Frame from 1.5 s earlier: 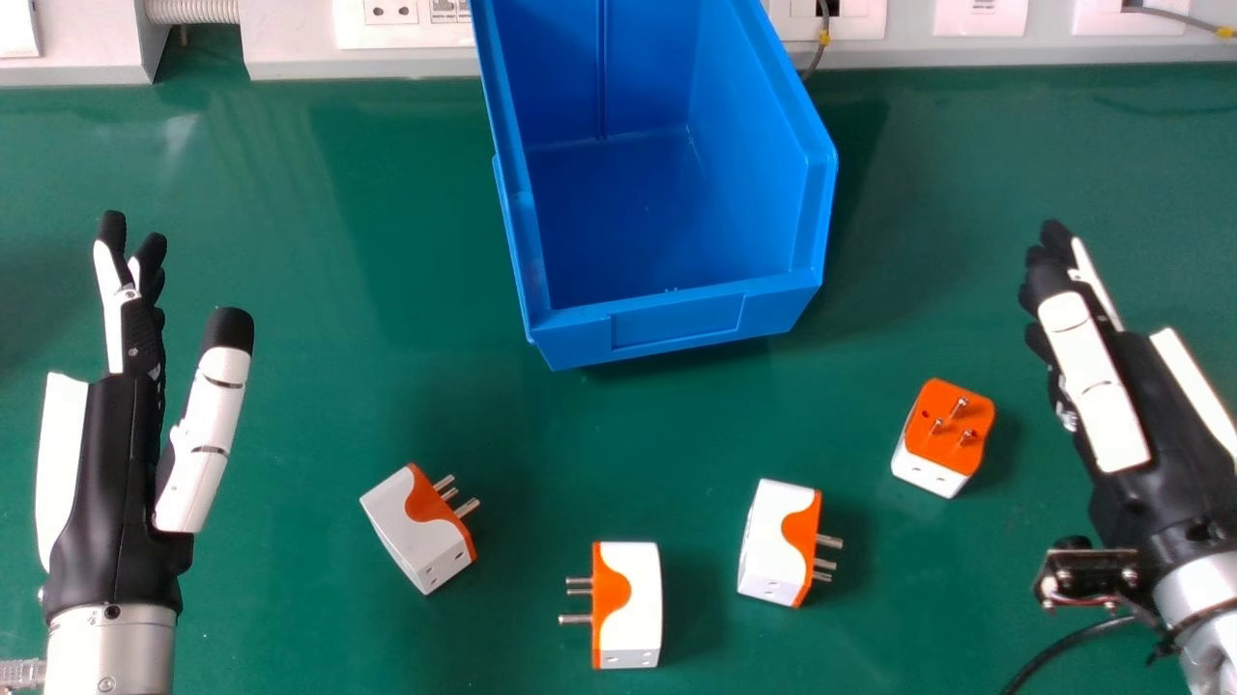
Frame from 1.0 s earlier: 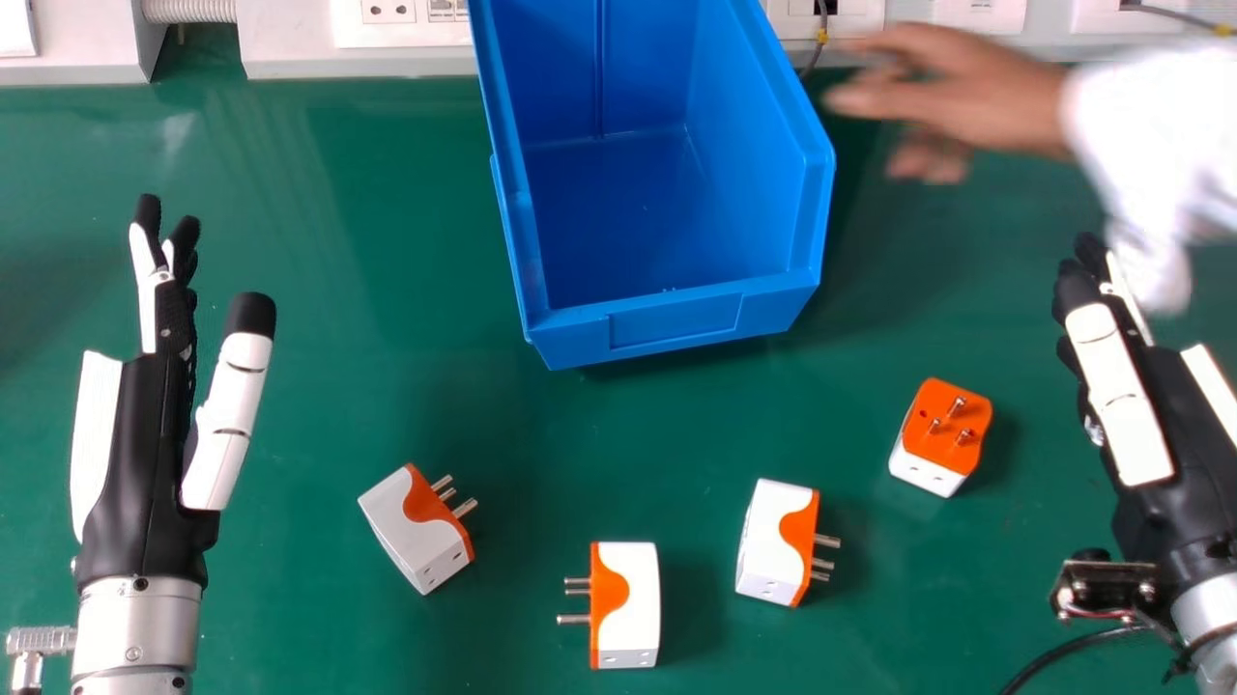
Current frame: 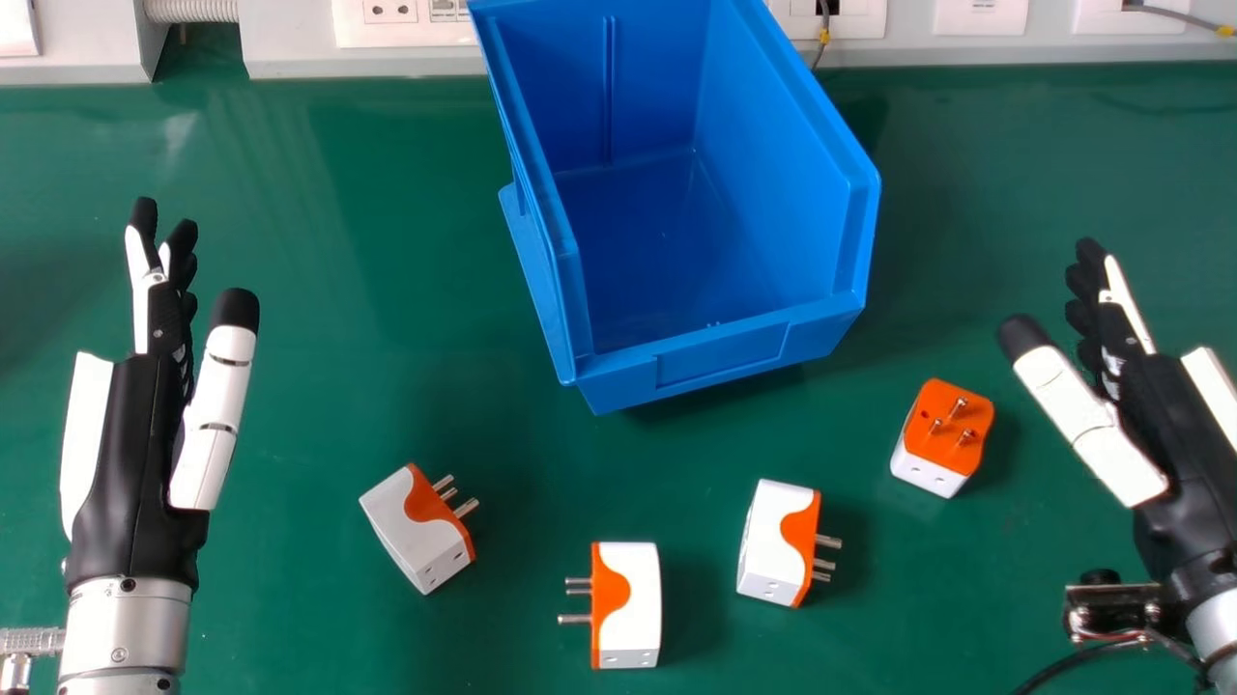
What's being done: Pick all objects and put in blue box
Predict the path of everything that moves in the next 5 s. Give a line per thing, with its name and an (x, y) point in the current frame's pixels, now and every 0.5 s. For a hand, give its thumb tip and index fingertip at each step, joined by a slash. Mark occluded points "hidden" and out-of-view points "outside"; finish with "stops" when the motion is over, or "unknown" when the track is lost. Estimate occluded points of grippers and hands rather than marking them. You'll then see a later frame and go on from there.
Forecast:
right robot hand: (1011, 326)/(1086, 245) (981, 353)/(1066, 252) (951, 380)/(1046, 259) (916, 429)/(1009, 282) (949, 373)/(1057, 239) (1023, 317)/(1061, 237) (1021, 319)/(1058, 242) (953, 379)/(1027, 263) (856, 502)/(956, 314) (851, 517)/(947, 325) (866, 508)/(965, 320)

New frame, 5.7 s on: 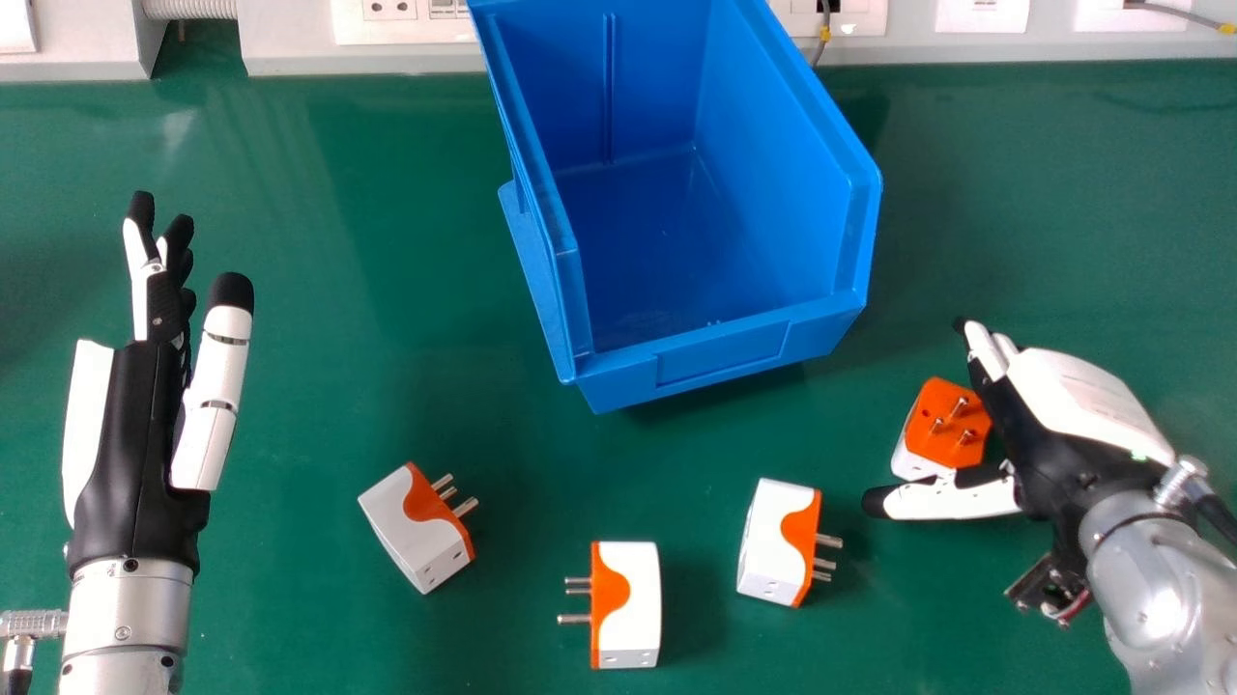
white and orange plug adapter: (943, 438) (943, 438) (943, 438) (942, 436) (940, 433) (941, 426) (946, 415) (947, 399) (941, 373) stops
left robot hand: (232, 280)/(141, 197) (231, 277)/(140, 193) (229, 276)/(137, 191) (228, 274)/(135, 190) (227, 270)/(134, 187) (226, 267)/(133, 184) (225, 263)/(132, 182) stops
right robot hand: (868, 502)/(957, 322) (881, 505)/(958, 326) (893, 508)/(966, 326) (896, 506)/(962, 329) (895, 504)/(952, 337) (904, 496)/(948, 343) (926, 482)/(954, 348) (940, 463)/(961, 348) (927, 428)/(971, 332) (922, 418)/(975, 333) (915, 408)/(985, 339)

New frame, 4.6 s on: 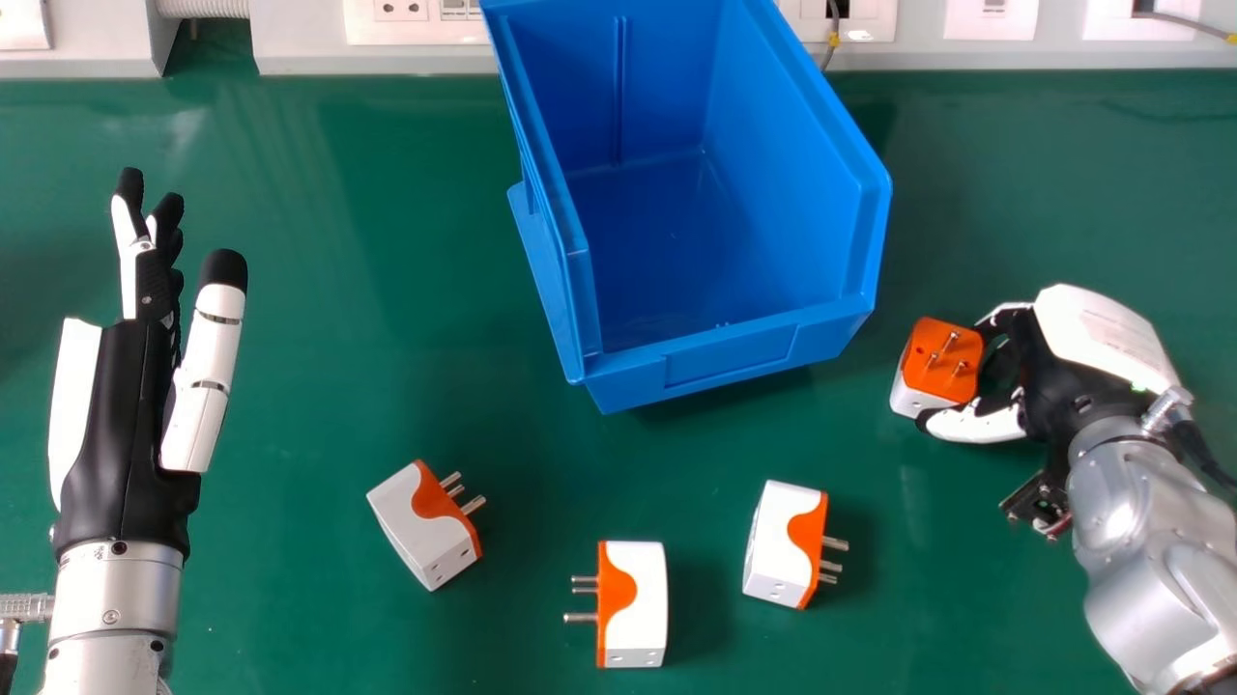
white and orange plug adapter: (937, 371) (939, 367) (941, 392) (936, 427) (928, 469) (934, 454) (920, 409) (881, 363) (792, 301) (719, 232) (671, 156)
right robot hand: (920, 419)/(974, 334) (914, 405)/(988, 340) (916, 436)/(989, 365) (913, 477)/(982, 397) (908, 525)/(970, 434) (912, 512)/(978, 419) (897, 477)/(968, 373) (862, 434)/(932, 317) (777, 373)/(837, 248) (710, 302)/(760, 175) (669, 221)/(711, 101)

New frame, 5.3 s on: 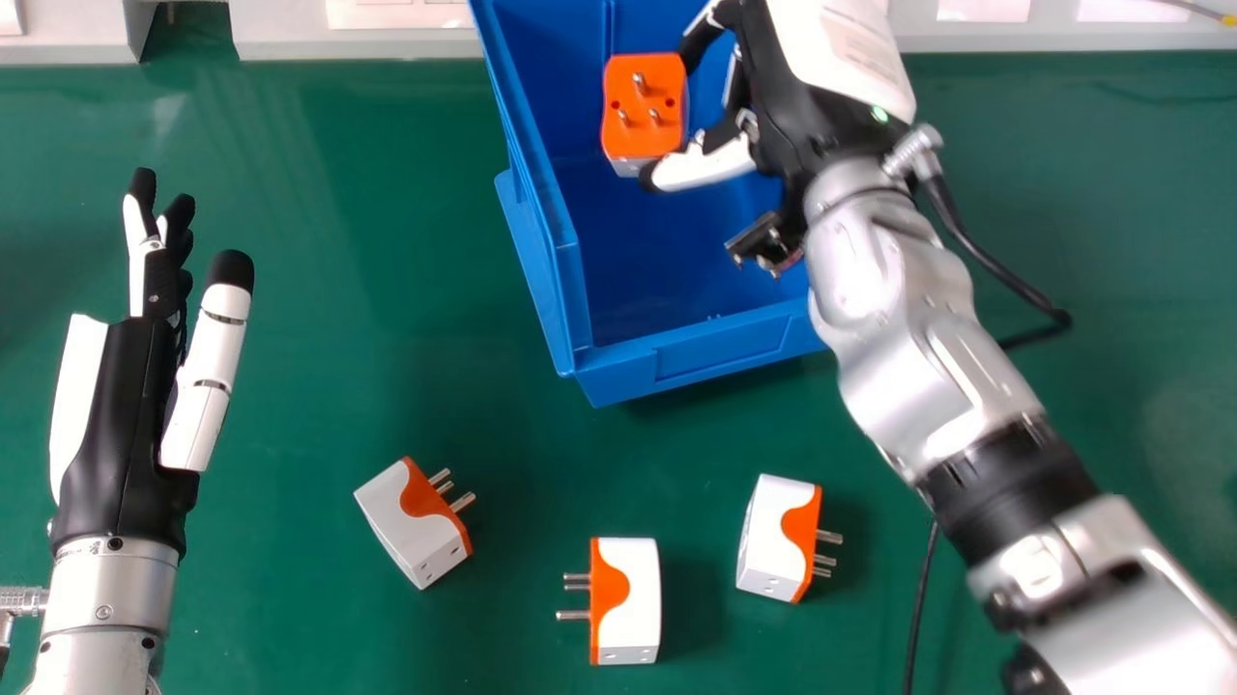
white and orange plug adapter: (644, 116) (635, 128) (626, 142) (620, 164) (631, 184) (653, 257) stops
right robot hand: (646, 176)/(684, 62) (638, 184)/(670, 75) (631, 196)/(657, 90) (628, 217)/(648, 109) (633, 220)/(652, 93) (617, 208)/(655, 0) (613, 196)/(662, 0) (642, 252)/(699, 0) (679, 392)/(750, 104) (711, 509)/(784, 218) (734, 564)/(786, 310)

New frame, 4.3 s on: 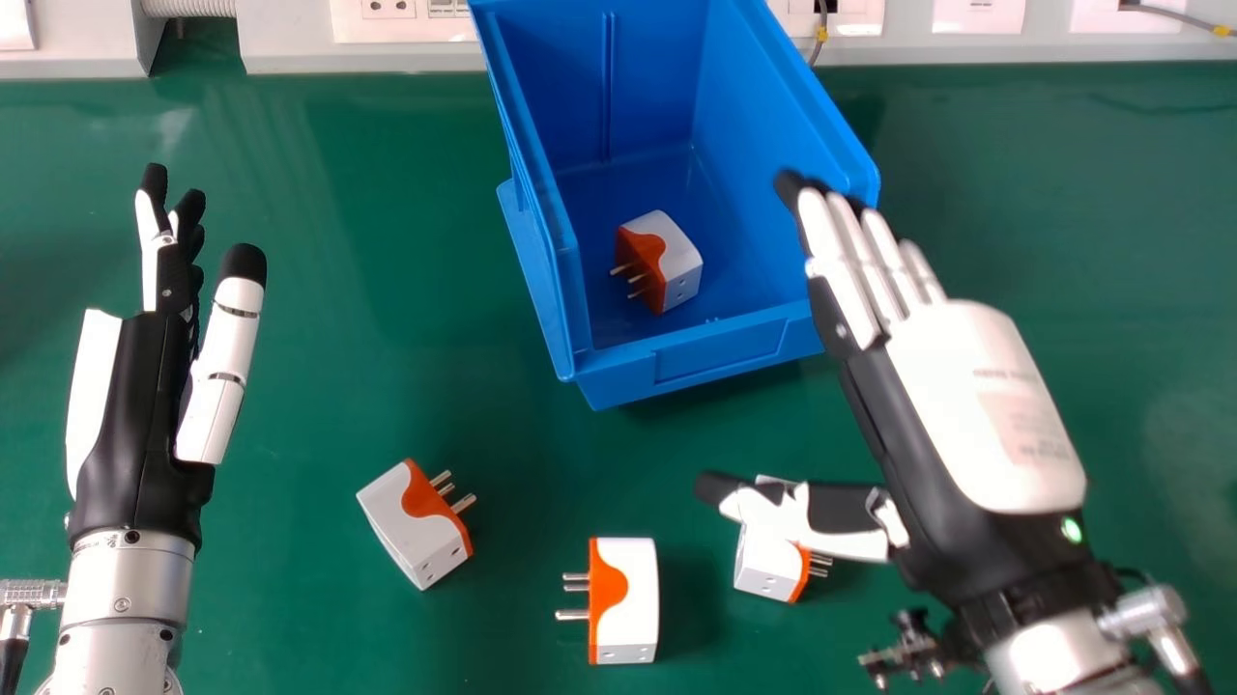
blue plastic bin: (675, 205) (675, 205) (675, 205) (675, 205) (666, 205) (661, 205) (654, 205) stops
white and orange plug adapter: (781, 543) (781, 543) (781, 543) (781, 543) (775, 537) (770, 534) (767, 533) (762, 531) (755, 534) (749, 543) (743, 552)
left robot hand: (245, 251)/(155, 168) (245, 249)/(155, 167) (245, 248)/(155, 166) (245, 245)/(155, 163) (245, 242)/(155, 159) (244, 238)/(153, 155) (244, 237)/(153, 154) (244, 235)/(153, 155) (244, 230)/(152, 151) stops
right robot hand: (702, 486)/(783, 181) (725, 542)/(785, 273) (748, 598)/(788, 365) (756, 617)/(770, 407) (760, 615)/(748, 418) (767, 612)/(739, 429) (770, 606)/(734, 434) (770, 602)/(729, 437) (766, 604)/(719, 443) (761, 614)/(705, 456) (757, 624)/(691, 469)

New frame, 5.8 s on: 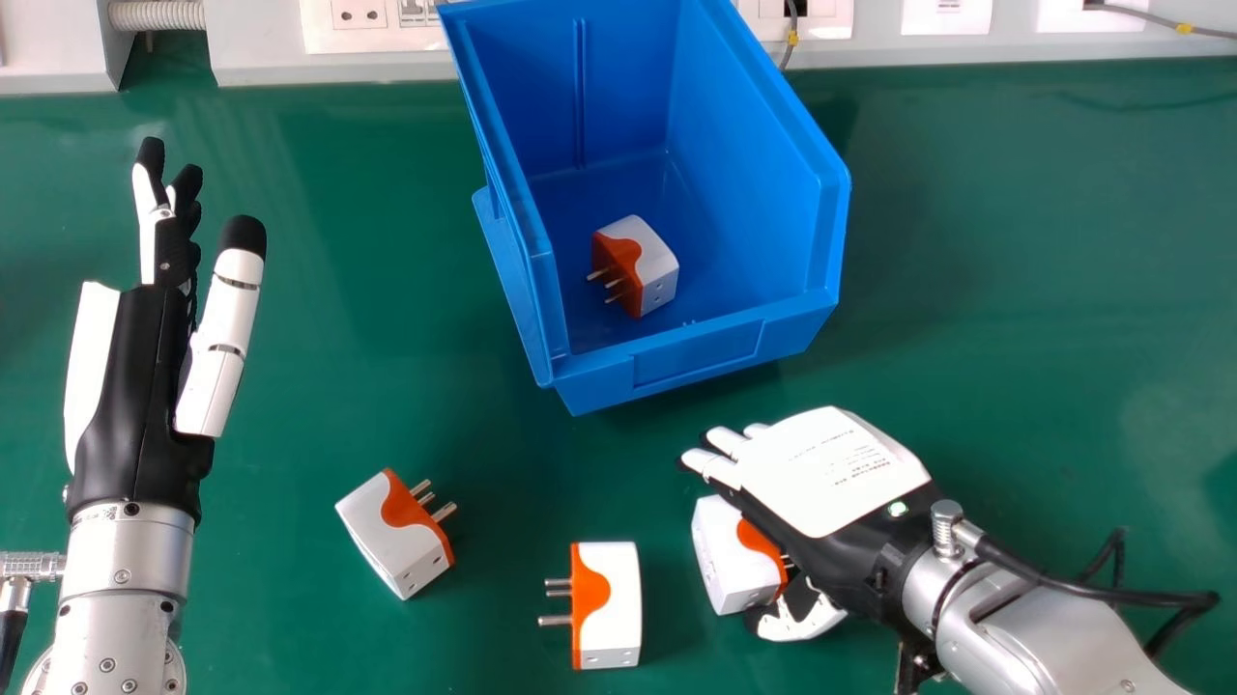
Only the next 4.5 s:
white and orange plug adapter: (740, 550) (739, 550) (734, 546) (729, 535) (734, 522) (739, 535) (730, 466) (713, 332) (697, 198) (670, 138)
right robot hand: (748, 620)/(682, 461) (748, 620)/(673, 465) (745, 619)/(658, 463) (742, 612)/(660, 471) (749, 603)/(682, 485) (754, 621)/(688, 495) (741, 558)/(680, 422) (717, 428)/(663, 286) (692, 299)/(646, 149) (666, 232)/(624, 95)

